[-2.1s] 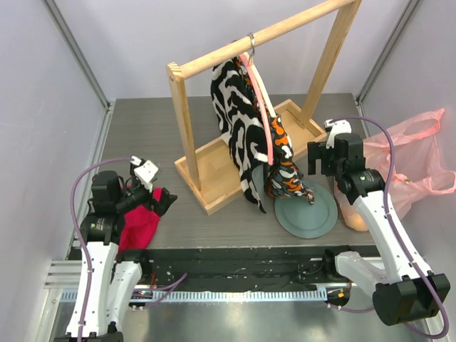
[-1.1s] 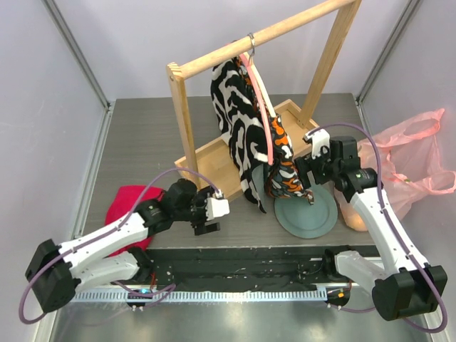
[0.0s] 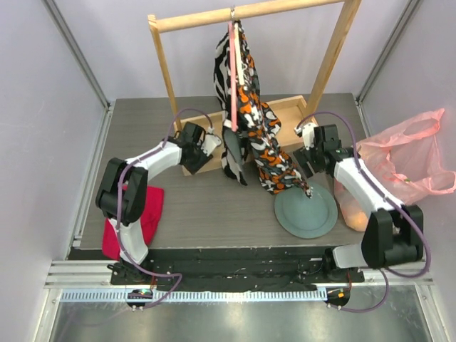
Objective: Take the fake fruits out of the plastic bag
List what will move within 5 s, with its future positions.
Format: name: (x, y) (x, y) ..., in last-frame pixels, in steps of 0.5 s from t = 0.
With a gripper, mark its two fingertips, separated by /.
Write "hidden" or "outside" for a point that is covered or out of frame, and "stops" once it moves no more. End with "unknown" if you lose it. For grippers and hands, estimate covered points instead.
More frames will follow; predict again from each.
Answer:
wooden clothes rack: (251, 93) (248, 87) (247, 85) (243, 80) stops
patterned garments on hangers: (254, 114) (235, 110) (235, 106) (233, 96) (229, 96) (229, 95) (229, 92) (228, 91) (227, 94) stops
grey-green plate: (306, 209) (306, 209) (306, 209) (306, 209) (306, 209) (306, 209) (306, 209) (304, 210) (273, 205) (246, 200) (246, 199)
robot's left gripper: (190, 164)/(196, 170) (189, 157)/(189, 158) (186, 167)/(186, 167) (177, 145)/(177, 145) (160, 146)/(176, 152) (202, 182)/(214, 192) (256, 199)/(269, 199) (280, 208)/(283, 208) (241, 205)/(241, 205) (211, 207)/(227, 198) (233, 206)/(251, 214)
robot's right gripper: (308, 170)/(327, 159) (306, 149)/(308, 148) (302, 148)/(302, 148) (295, 137)/(295, 137) (301, 141)/(308, 138) (305, 180)/(318, 173) (314, 177)/(329, 170) (317, 177)/(332, 170) (313, 178)/(328, 172) (311, 175)/(328, 168) (369, 131)/(402, 127)

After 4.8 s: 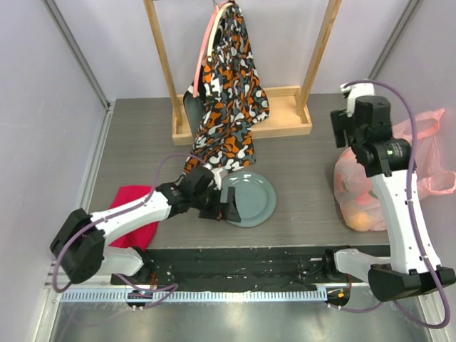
pink plastic bag: (393, 171) (393, 171) (393, 169) (383, 167) (313, 139) (296, 133) (296, 134) (296, 134) (296, 134) (289, 129) (282, 139)
yellow-orange fruit: (359, 220) (359, 220) (359, 220) hidden hidden (327, 158) (327, 158) (327, 158) (327, 158) hidden hidden
robot's left gripper: (219, 217)/(239, 218) (256, 161)/(270, 177) (224, 143)/(240, 154) (211, 132)/(228, 142) (208, 126)/(226, 138) (235, 118)/(252, 137) (258, 116)/(276, 139) (271, 107)/(286, 129) (271, 115)/(271, 115) (268, 60)/(268, 60) (269, 107)/(270, 107)
robot's right gripper: (347, 134)/(377, 128) (398, 142)/(425, 132) (397, 147)/(411, 133) (365, 111)/(365, 111) (287, 120)/(295, 107) (335, 107)/(367, 98) (332, 102)/(358, 103) (338, 96)/(353, 100) (335, 99)/(335, 99) (369, 52)/(380, 55) (328, 109)/(341, 117)

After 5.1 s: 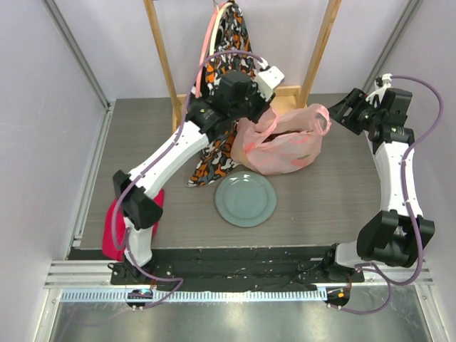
pink plastic bag: (281, 141) (279, 139) (280, 139) (282, 135) (285, 132) (325, 131) (320, 164) (323, 133) (313, 145) (307, 150) (304, 151)
yellow-orange fruit: hidden hidden hidden hidden hidden (368, 162) (342, 206) (359, 163) (337, 166) (331, 167) (329, 167)
yellow lemon: hidden hidden hidden hidden hidden hidden (286, 175) (289, 166) (278, 155) hidden (272, 152)
robot's left gripper: (266, 103)/(269, 107) (247, 94)/(264, 109) (253, 118)/(270, 128) (261, 124)/(265, 126) (272, 104)/(272, 104) (278, 101)/(278, 101) (278, 124)/(278, 125) (280, 90)/(280, 90) (275, 135)/(276, 135) (268, 162)/(268, 162) (266, 158)/(266, 158)
robot's right gripper: (326, 112)/(338, 120) (318, 112)/(331, 116) (324, 112)/(339, 116) (324, 113)/(338, 118) (341, 96)/(341, 96) (386, 66)/(386, 66) (365, 108)/(365, 108) (391, 53)/(391, 53) (365, 136)/(365, 136) (343, 125)/(372, 117) (305, 150)/(305, 150)

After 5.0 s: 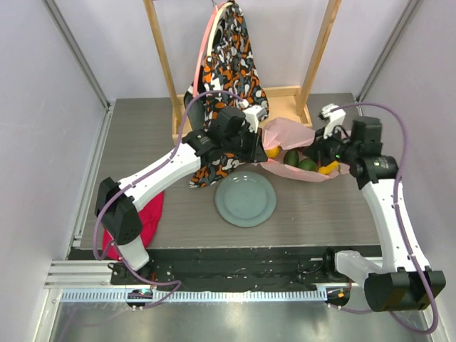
pink plastic bag: (304, 151) (303, 154) (301, 157) (297, 165) (300, 161) (302, 154) (301, 152) (301, 152) (303, 151) stops
round green lime: (308, 166) (305, 169) hidden hidden hidden (309, 168) (310, 166) (306, 154) (251, 178) (228, 196) (229, 197)
robot's left gripper: (266, 158)/(266, 158) (262, 152)/(263, 152) (255, 171)/(255, 171) (250, 187)/(250, 187) (263, 166)/(263, 167) (266, 162)/(267, 162) (266, 163)/(266, 163) (256, 150)/(273, 155) (220, 86)/(240, 93) (190, 95)/(211, 101) (190, 102)/(211, 106)
robot's right gripper: (305, 150)/(305, 150) (304, 166)/(304, 166) (307, 185)/(307, 185) (316, 209)/(316, 209) (298, 183)/(303, 180) (297, 163)/(312, 162) (309, 163)/(317, 164) (307, 153)/(318, 153) (253, 183)/(258, 174) (228, 199)/(232, 190) (226, 195)/(236, 176)

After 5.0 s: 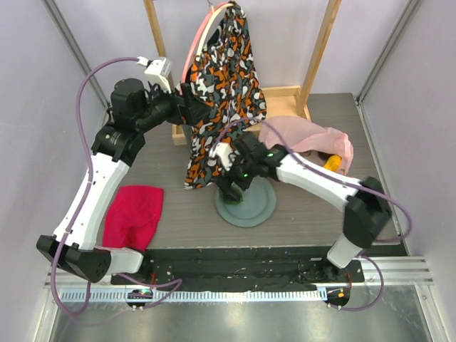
pink plastic bag: (305, 148) (301, 152) (302, 152) (300, 155) (299, 159) (295, 157) stops
dark green avocado: hidden (296, 162) hidden hidden hidden (290, 164) (296, 165) (301, 166) (306, 167) (304, 167) (302, 150)
yellow-orange fruit: (331, 164) (328, 169) hidden hidden (321, 172) (326, 171) hidden hidden hidden hidden (321, 170)
robot's left gripper: (189, 102)/(210, 106) (242, 125)/(258, 137) (263, 164)/(266, 167) (251, 184)/(251, 184) (255, 180)/(255, 180) (256, 179)/(256, 179) (261, 171)/(262, 171) (262, 171)/(262, 171) (261, 172)/(262, 172) (261, 171)/(261, 171) (253, 154)/(265, 162)
robot's right gripper: (226, 198)/(235, 179) (270, 154)/(286, 138) (288, 167)/(298, 162) (293, 189)/(301, 186) (285, 177)/(303, 169) (283, 162)/(295, 157) (287, 171)/(304, 165) (288, 183)/(305, 178) (291, 166)/(307, 160) (297, 167)/(311, 161) (296, 154)/(309, 148)

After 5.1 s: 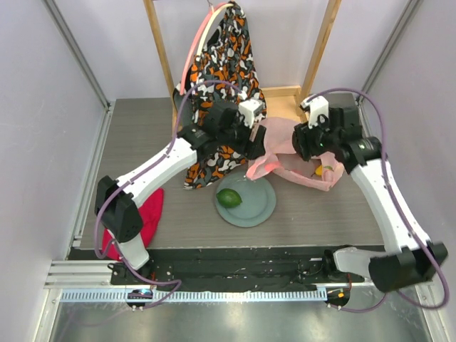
pink plastic bag: (296, 155) (301, 152) (301, 151) (299, 152) (295, 154) (293, 155) (290, 159) (292, 160) (285, 159) (283, 153) (289, 152)
dark green avocado: (301, 145) (241, 181) (237, 182) (238, 185) stops
yellow-orange fruit: (321, 170) hidden hidden hidden (320, 171) (320, 171) hidden hidden (320, 171) (312, 165) (312, 164)
robot's left gripper: (248, 141)/(264, 152) (206, 83)/(229, 93) (182, 99)/(204, 106) (187, 100)/(207, 106) (227, 114)/(242, 124) (250, 162)/(262, 167) (248, 178)/(248, 178) (255, 165)/(255, 165) (254, 168)/(254, 168) (253, 170)/(253, 170) (253, 172)/(253, 172)
robot's right gripper: (296, 147)/(310, 140) (242, 188)/(246, 173) (234, 186)/(238, 173) (233, 178)/(239, 160) (278, 143)/(295, 127) (284, 167)/(297, 160) (291, 188)/(298, 183) (278, 178)/(286, 174) (260, 156)/(278, 152) (259, 156)/(264, 155) (323, 149)/(332, 150)

